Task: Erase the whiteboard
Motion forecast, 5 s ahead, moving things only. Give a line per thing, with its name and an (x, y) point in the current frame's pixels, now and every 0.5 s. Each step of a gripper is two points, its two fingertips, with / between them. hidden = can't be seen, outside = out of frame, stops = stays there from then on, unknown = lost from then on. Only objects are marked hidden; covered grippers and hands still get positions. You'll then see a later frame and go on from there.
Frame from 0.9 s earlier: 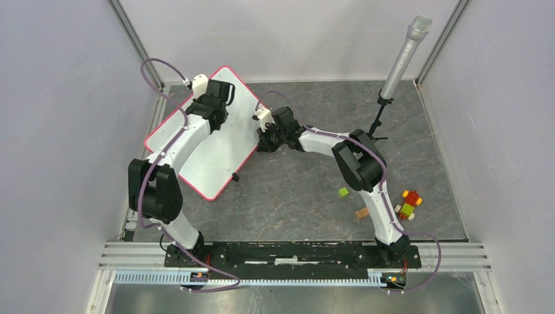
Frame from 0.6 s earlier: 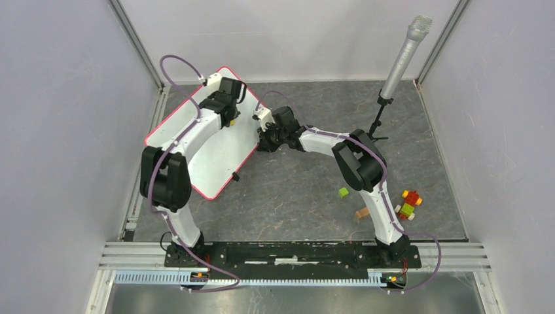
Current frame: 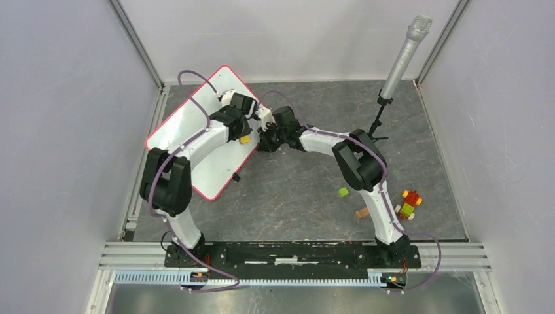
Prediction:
yellow bone-shaped eraser: (242, 135) (229, 137) (231, 138) (231, 139) (231, 139) (231, 139) hidden hidden hidden hidden hidden
robot's left gripper: (238, 133)/(242, 131) (209, 144)/(210, 144) (205, 162)/(221, 155) (221, 144)/(236, 132) (222, 143)/(232, 132) (224, 143)/(230, 137) (215, 163)/(221, 159) (215, 174)/(221, 170) (224, 165)/(230, 161) (212, 173)/(218, 169) (221, 179)/(228, 175)

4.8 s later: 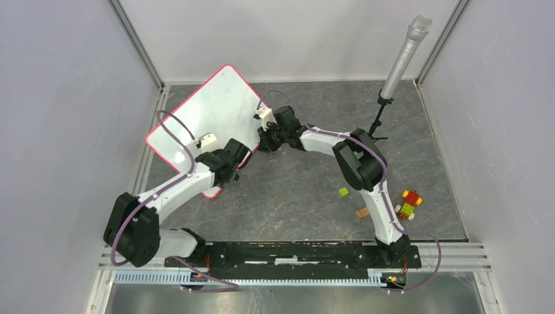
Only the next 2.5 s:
yellow bone-shaped eraser: hidden (250, 188) (264, 197) (270, 200) stops
robot's left gripper: (216, 176)/(223, 172) (239, 185)/(247, 183) (264, 200)/(271, 200) (260, 198)/(282, 197) (254, 170)/(277, 174) (218, 141)/(238, 151)
robot's right gripper: (261, 147)/(262, 146) (268, 154)/(277, 144) (288, 145)/(302, 134) (291, 144)/(307, 130) (324, 150)/(347, 135) (363, 156)/(393, 143)

